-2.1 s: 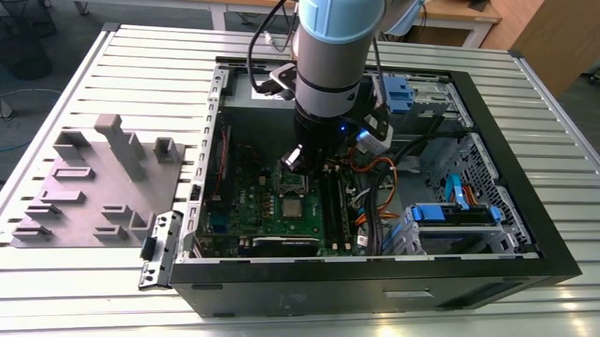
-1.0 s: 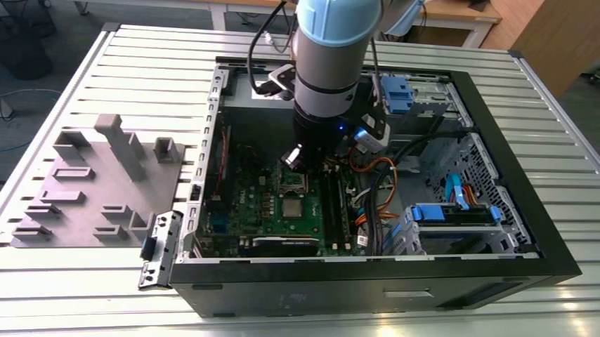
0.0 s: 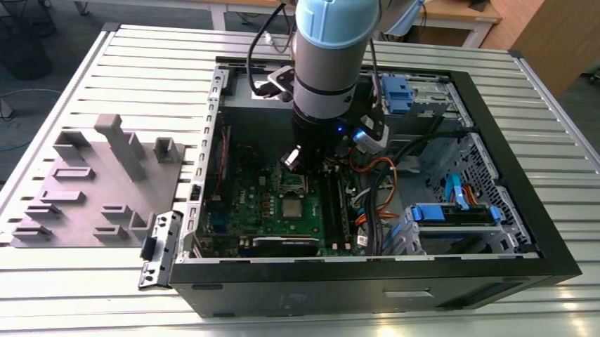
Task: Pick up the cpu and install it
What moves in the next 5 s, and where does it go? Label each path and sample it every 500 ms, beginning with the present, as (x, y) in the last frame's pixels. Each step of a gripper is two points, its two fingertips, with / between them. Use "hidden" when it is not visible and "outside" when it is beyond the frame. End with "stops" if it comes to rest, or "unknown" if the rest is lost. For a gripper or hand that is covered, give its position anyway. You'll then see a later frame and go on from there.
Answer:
gripper: (314, 178)/(314, 178) (314, 176)/(314, 176) (315, 175)/(314, 175) (315, 175)/(315, 175) (315, 176)/(315, 176) (315, 177)/(315, 177) (316, 178)/(315, 178) (316, 180)/(316, 180) (317, 182)/(317, 182) (318, 185)/(318, 186) (320, 189)/(319, 190)

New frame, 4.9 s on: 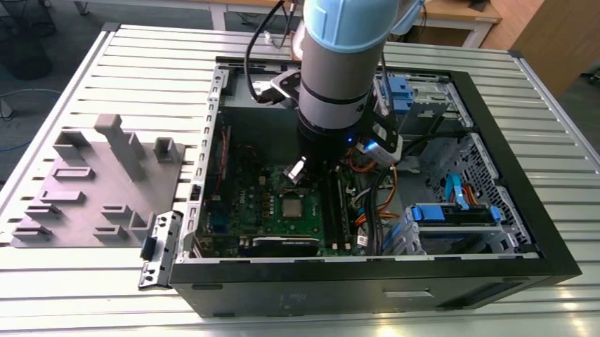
metal CPU socket load plate: (292, 184) (292, 187) (292, 190) (292, 205) (292, 211) stops
gripper: (319, 189)/(319, 189) (321, 192)/(320, 193) (322, 196)/(322, 197) (324, 200)/(324, 200) (327, 202)/(327, 202) (327, 202)/(327, 202) (327, 202)/(327, 202) (326, 203)/(326, 203) (319, 206)/(319, 206) (315, 210)/(314, 211) (312, 216)/(311, 217)

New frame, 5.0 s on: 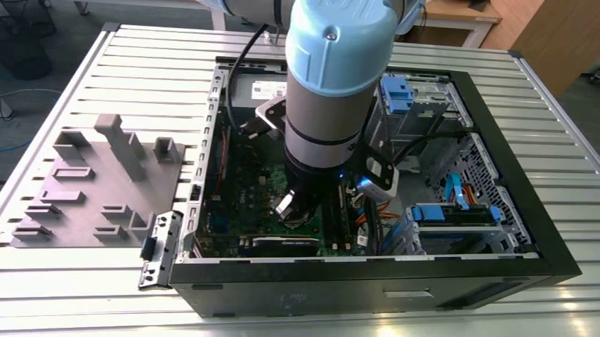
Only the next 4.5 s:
gripper: (312, 216)/(311, 217) (309, 220)/(308, 220) (306, 225)/(306, 225) (305, 228)/(305, 229) stops

